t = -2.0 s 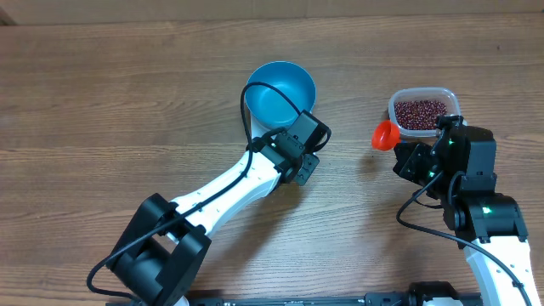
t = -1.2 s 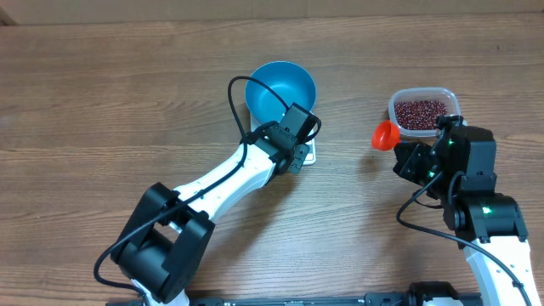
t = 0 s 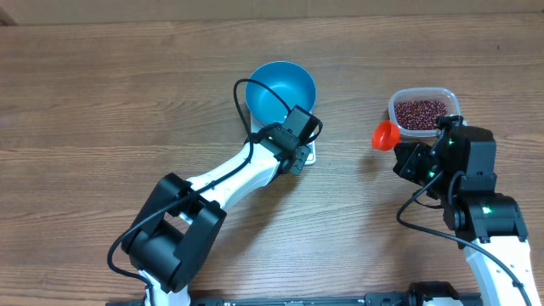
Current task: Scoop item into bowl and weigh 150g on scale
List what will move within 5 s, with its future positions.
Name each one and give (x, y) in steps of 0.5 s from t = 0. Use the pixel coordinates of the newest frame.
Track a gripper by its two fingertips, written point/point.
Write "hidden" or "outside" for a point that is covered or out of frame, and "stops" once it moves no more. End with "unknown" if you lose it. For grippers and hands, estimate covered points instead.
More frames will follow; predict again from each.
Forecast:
robot's left gripper: (287, 150)/(287, 150) (287, 150)/(287, 150) (289, 147)/(289, 147) (289, 147)/(289, 147) (288, 148)/(288, 148) (286, 150)/(286, 150) (292, 164)/(292, 164) (265, 134)/(304, 156) (247, 134)/(289, 154) (229, 131)/(273, 148) (229, 130)/(273, 147)

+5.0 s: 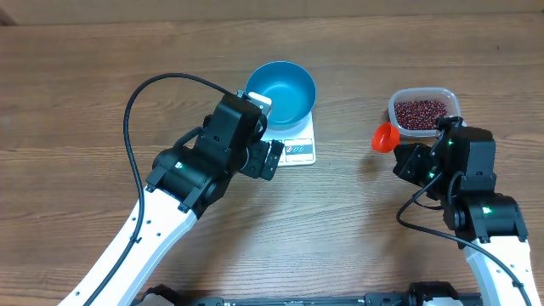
red measuring scoop: (390, 139) (390, 137) (395, 134) (407, 128) (419, 122) (436, 113) (446, 107) (441, 105) stops
robot's right gripper: (400, 150)/(400, 150) (400, 149)/(400, 149) (400, 148)/(400, 148) (400, 154)/(400, 154) (423, 130)/(423, 130) (452, 118)/(452, 118) (450, 114)/(450, 114) (445, 111)/(445, 111) (443, 108)/(443, 108) (439, 111)/(439, 111) (445, 114)/(446, 114)

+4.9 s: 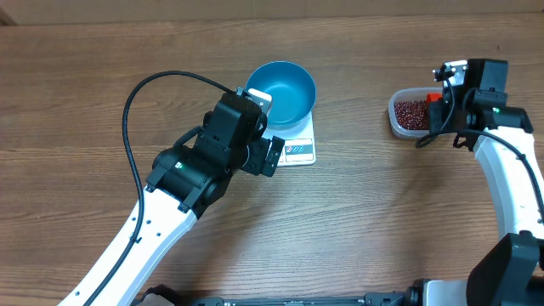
red measuring scoop: (436, 106) (444, 110) (437, 113) (429, 116) (424, 118) (420, 116) stops
robot's right gripper: (442, 112)/(442, 112) (448, 115)/(448, 115) (439, 121)/(439, 121) (429, 123)/(429, 123) (428, 124)/(428, 124) (425, 124)/(425, 124) (424, 126)/(424, 126) (427, 126)/(427, 126) (435, 130)/(435, 130) (432, 129)/(432, 129) (438, 128)/(438, 128)

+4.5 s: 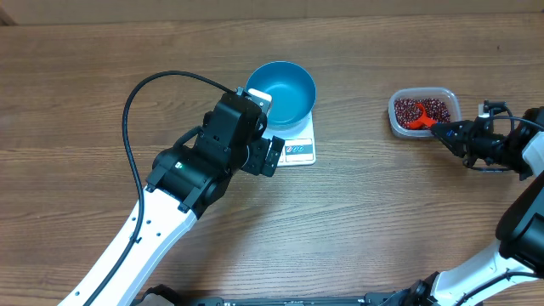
red measuring scoop: (420, 116) (418, 114) (427, 116) (427, 114) (426, 112) (422, 110) (409, 105) (395, 101) (369, 101) (348, 101) (336, 96)
robot's right gripper: (432, 129)/(432, 129) (438, 128)/(438, 128) (447, 132)/(447, 132) (447, 129)/(447, 129) (446, 129)/(446, 129) (446, 128)/(446, 128) (450, 121)/(450, 121) (425, 118)/(425, 118) (389, 118)/(389, 118) (375, 116)/(375, 116) (363, 109)/(363, 109)

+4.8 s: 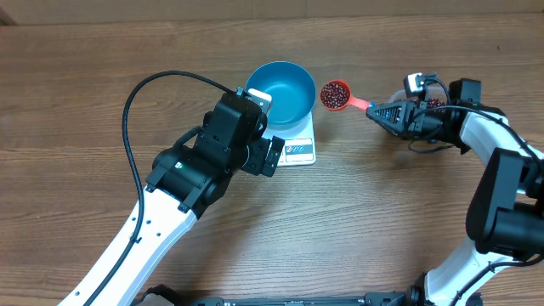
red measuring scoop: (343, 97) (326, 94) (310, 90) (295, 83) (294, 82) (294, 79) (295, 70) (294, 67) (292, 65) (298, 65) (341, 48)
robot's right gripper: (369, 112)/(369, 112) (355, 106)/(355, 106) (338, 101)/(338, 101) (321, 94)/(321, 94) (319, 94)/(319, 94) (322, 91)/(322, 91) (323, 81)/(323, 81) (323, 79)/(323, 79) (322, 77)/(322, 77) (327, 77)/(327, 77) (370, 65)/(370, 65)

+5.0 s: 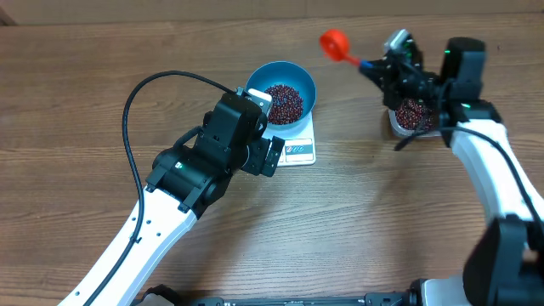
red measuring scoop: (341, 48) (412, 68) hidden hidden hidden hidden (424, 112) (425, 114) (426, 117) (424, 117) (422, 117)
robot's right gripper: (370, 65)/(370, 65) (429, 88)/(429, 88) (445, 112)/(445, 112) (441, 120)/(441, 119) (447, 122)/(447, 122) (435, 129)/(435, 129) (426, 130)/(427, 130) (431, 132)/(432, 132) (425, 132)/(425, 132) stops

